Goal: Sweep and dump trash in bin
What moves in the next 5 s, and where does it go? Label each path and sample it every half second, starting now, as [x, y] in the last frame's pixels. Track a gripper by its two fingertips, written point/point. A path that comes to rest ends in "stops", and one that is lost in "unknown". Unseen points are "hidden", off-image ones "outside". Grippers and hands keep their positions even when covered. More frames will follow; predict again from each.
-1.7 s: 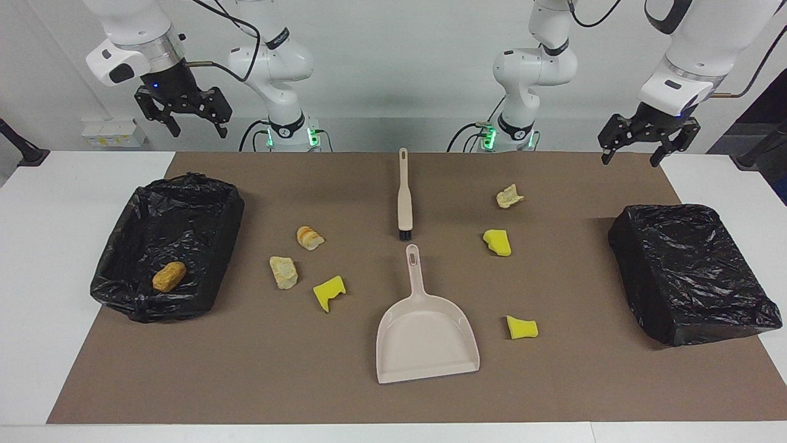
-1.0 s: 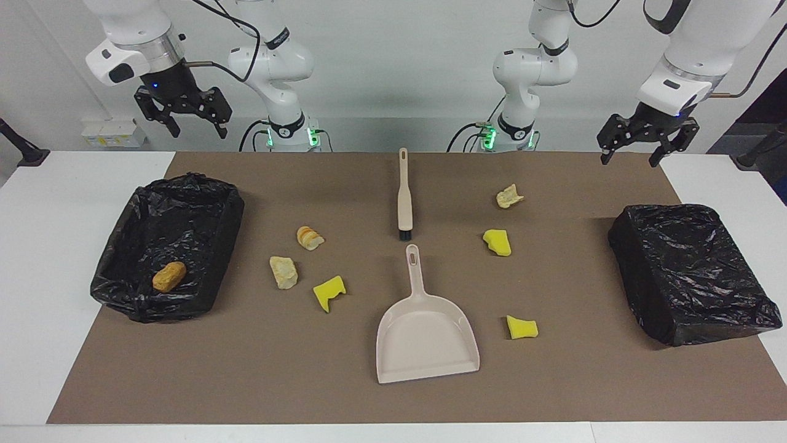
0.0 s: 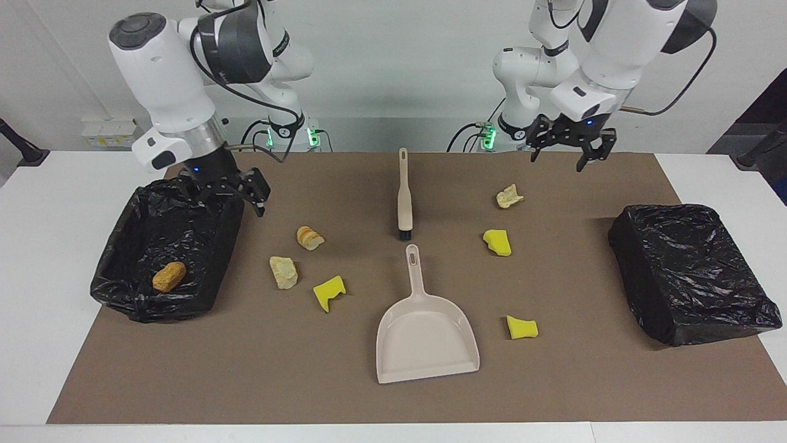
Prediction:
beige dustpan: [425, 331] [425, 331] [425, 331] [425, 331] [425, 331] [425, 331] [426, 328] [426, 321] [414, 290] [401, 250] [407, 239]
beige hand brush: [405, 198] [405, 198] hidden hidden hidden [420, 206] [468, 239] [518, 284] [551, 321] [555, 332] [542, 304]
yellow sponge piece: [521, 327] [521, 327] [521, 327] [521, 327] [521, 327] [521, 327] [521, 327] [521, 327] [521, 327] [520, 325] [513, 301]
robot's left gripper: [539, 160]/[582, 168] [446, 168]/[482, 174] [400, 168]/[430, 173] [392, 168]/[420, 173] [397, 175]/[409, 177] [420, 179]/[429, 180] [497, 207]/[506, 211] [551, 257]/[559, 264] [582, 303]/[591, 311] [587, 319]/[595, 328] [574, 293]/[580, 301]
robot's right gripper: [215, 211]/[258, 212] [311, 270]/[351, 270] [381, 276]/[418, 275] [392, 280]/[428, 277] [399, 283]/[421, 280] [400, 283]/[423, 279] [408, 278]/[426, 274] [408, 279]/[419, 275] [361, 236]/[372, 229] [346, 217]/[353, 208] [360, 213]/[365, 203]

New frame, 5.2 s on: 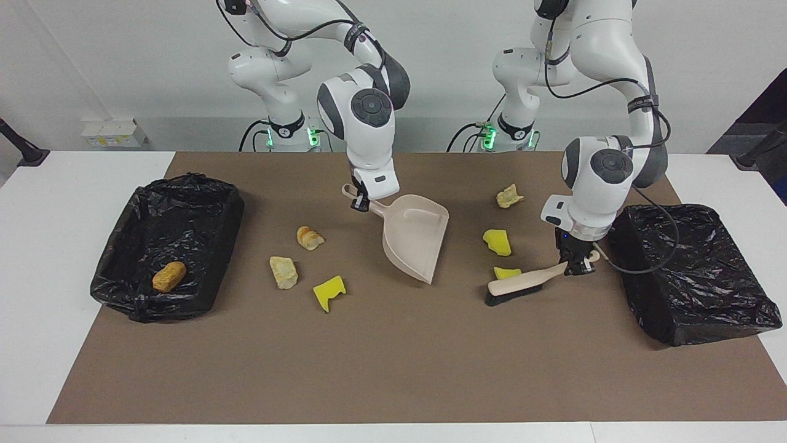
beige hand brush: [535, 279] [525, 242] [539, 219] [546, 205] [535, 192] [519, 208] [491, 215] [457, 209] [459, 187] [498, 172] [504, 190]
yellow sponge piece: [497, 241] [496, 234] [494, 225] [494, 224] [494, 224] [492, 225] [471, 220] [439, 214] [427, 214] stops
yellow sponge piece: [507, 276] [501, 248] [515, 238] [523, 240] [522, 242] [519, 247] [490, 248] [446, 251] [432, 250] stops
small croissant piece: [509, 196] [509, 196] [509, 196] [509, 196] [506, 197] [495, 202] [493, 207] stops
robot's left gripper: [564, 267]/[569, 275] [551, 221]/[558, 227] [546, 186]/[555, 189] [531, 175]/[540, 173] [505, 168]/[511, 162] [491, 186]/[496, 181] [474, 193]/[482, 190] [441, 179]/[450, 179] [453, 150]/[462, 150] [485, 137]/[493, 135] [482, 165]/[490, 161]

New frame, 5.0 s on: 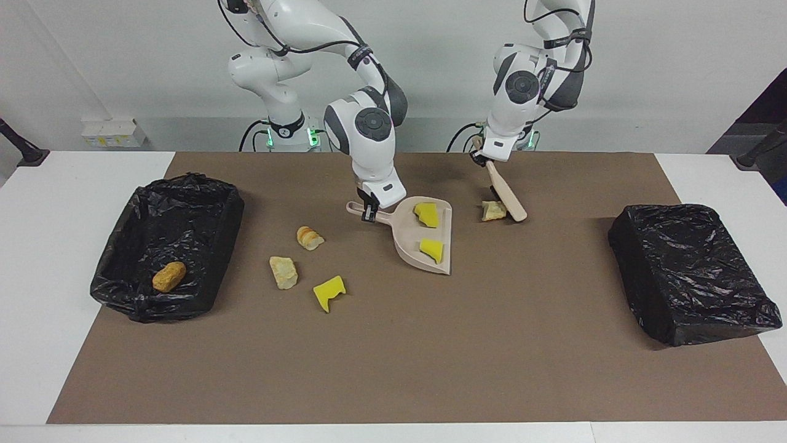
beige dustpan: [419, 230] [411, 240] [411, 240] [410, 241] [399, 243] [374, 246] [275, 233] [168, 219] [136, 219] [138, 219] [123, 207]
beige hand brush: [504, 191] [472, 213] [439, 210] [433, 207] [454, 206] [439, 192] [423, 186] stops
yellow sponge piece: [427, 214] [421, 222] [411, 226] [407, 227] [399, 229] [377, 230] [277, 217] [170, 205] [137, 206] [182, 215] [191, 217]
yellow sponge piece: [432, 250] [423, 258] [423, 258] [422, 259] [411, 262] [385, 264] [281, 252] [172, 238] [149, 242] [179, 249] [183, 250]
small croissant piece: [493, 210] [457, 225] [431, 227] [427, 229] [418, 231] [395, 233] [298, 219] [193, 210] [159, 215] [199, 223] [207, 223]
robot's left gripper: [482, 167]/[489, 163] [460, 185]/[469, 184] [432, 180]/[440, 180] [418, 173]/[426, 174] [451, 176]/[460, 175] [431, 164]/[440, 163] [414, 160]/[422, 160] [415, 162]/[425, 162] [420, 175]/[449, 174] [474, 192]/[509, 192] [547, 184]/[589, 187]
robot's right gripper: [371, 222]/[373, 213] [362, 229]/[365, 220] [362, 229]/[365, 220] [362, 229]/[365, 220] [351, 232]/[354, 222] [321, 231]/[326, 221] [217, 214]/[223, 203] [99, 195]/[108, 185] [59, 193]/[67, 183] [70, 191]/[78, 180] [60, 182]/[68, 171]

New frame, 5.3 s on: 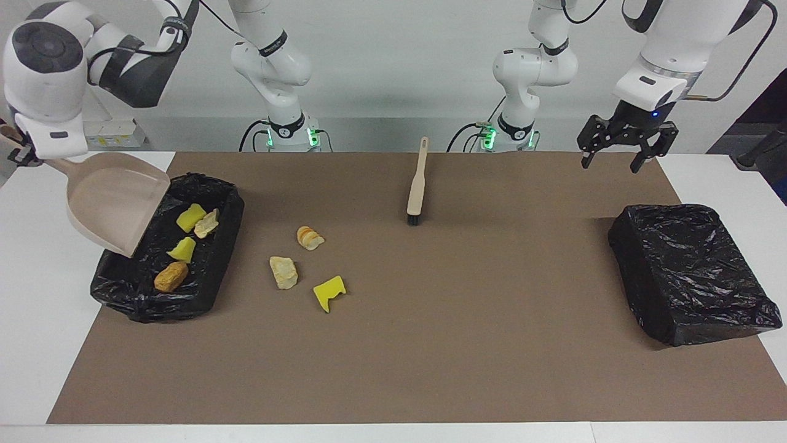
beige dustpan: [111, 198] [159, 201] [274, 255] [361, 277] [415, 288] [428, 292] [428, 293] [428, 293] [428, 293] [425, 295] [422, 298]
robot's left gripper: [587, 166]/[632, 170] [592, 164]/[637, 168] [589, 163]/[635, 167] [590, 163]/[635, 167] [584, 161]/[629, 165] [582, 160]/[628, 165] [579, 169]/[625, 174] [505, 203]/[546, 214] [428, 238]/[462, 248] [418, 243]/[449, 253] [431, 252]/[442, 256]
robot's right gripper: [38, 162]/[47, 151] [84, 160]/[96, 150] [227, 200]/[240, 193] [352, 235]/[364, 233] [416, 228]/[428, 229] [422, 242]/[433, 242] [411, 219]/[444, 218] [418, 166]/[449, 167] [410, 151]/[438, 152] [413, 157]/[433, 158] [417, 162]/[425, 162]

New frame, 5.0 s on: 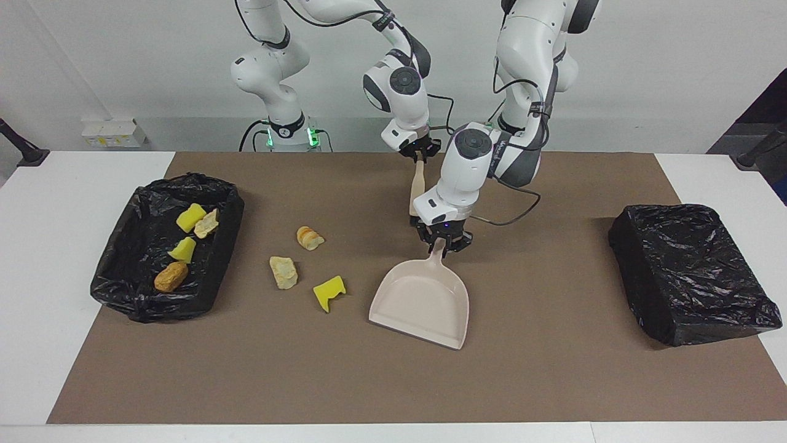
beige dustpan: [422, 298] [444, 298] [441, 282] [434, 280] [427, 271] [422, 262] [425, 261] [426, 263] [424, 262] [422, 255] [422, 248]
beige hand brush: [417, 186] [392, 182] [321, 193] [266, 232] [305, 244] [344, 253] [381, 241] [366, 220] [326, 207] [307, 213] [316, 219]
pale bread chunk: [284, 272] [284, 272] [284, 272] [287, 273] [322, 278] [357, 281] [392, 274] [410, 257] [420, 243] [419, 236] [419, 228]
notched yellow sponge piece: [328, 292] [328, 292] [328, 292] [330, 292] [355, 291] [379, 291] [391, 296] [412, 280] [424, 266] [422, 259] [422, 251]
small croissant piece: [310, 237] [310, 237] [310, 237] [310, 237] [310, 237] [310, 237] [310, 237] [310, 237] [310, 237] [315, 238] [335, 240]
robot's left gripper: [432, 253]/[443, 257] [473, 255]/[483, 262] [482, 255]/[487, 264] [477, 258]/[481, 268] [467, 253]/[470, 263] [465, 246]/[468, 256] [468, 246]/[471, 256] [468, 246]/[472, 255] [467, 243]/[471, 252] [462, 235]/[466, 244] [463, 228]/[467, 237]
robot's right gripper: [417, 161]/[425, 161] [390, 147]/[398, 147] [314, 160]/[324, 160] [252, 201]/[261, 200] [278, 229]/[287, 227] [332, 223]/[341, 222] [375, 208]/[383, 206] [397, 170]/[405, 166] [319, 174]/[328, 173] [275, 176]/[284, 176] [310, 191]/[319, 190]

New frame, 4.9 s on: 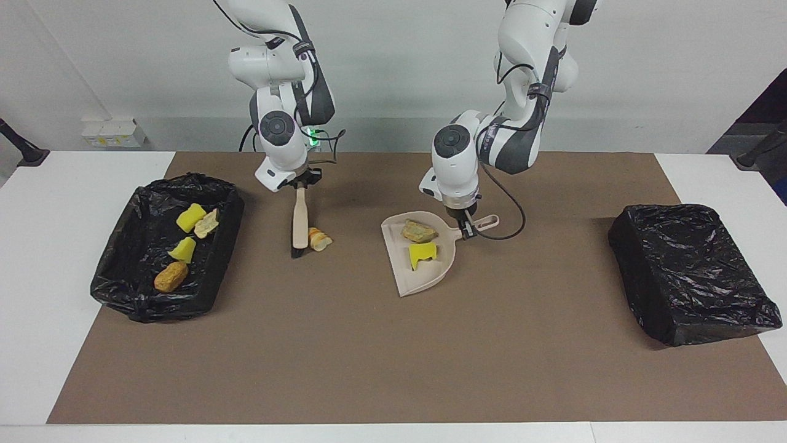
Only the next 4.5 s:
beige dustpan: [422, 250] [424, 245] [429, 247] [455, 253] [516, 263] [631, 268] [717, 260] [742, 253] [745, 241] [745, 228]
beige hand brush: [300, 218] [356, 217] [388, 206] [384, 195] [373, 184] [402, 185] [405, 191] stops
pale bread chunk: [418, 230] [420, 225] [428, 227] [456, 234] [513, 242] [618, 244] [702, 236] [730, 229] [724, 221] [699, 221]
notched yellow sponge piece: [422, 253] [425, 248] [435, 250] [465, 258] [529, 267] [647, 269] [735, 261] [761, 253] [743, 246] [682, 253]
small croissant piece: [318, 239] [376, 241] [410, 243] [437, 251] [497, 259] [609, 263] [693, 256] [717, 251] [704, 245] [652, 250]
robot's left gripper: [463, 230]/[467, 239] [465, 225]/[469, 234] [467, 226]/[471, 235] [490, 239]/[493, 249] [563, 244]/[570, 254] [681, 239]/[693, 248] [781, 227]/outside outside outside outside
robot's right gripper: [298, 187]/[306, 187] [358, 190]/[366, 189] [397, 176]/[405, 174] [375, 162]/[383, 159] [370, 149]/[379, 148] [397, 154]/[405, 153] [399, 162]/[407, 162] [399, 168]/[407, 168] [394, 170]/[415, 168] [364, 194]/[395, 191]

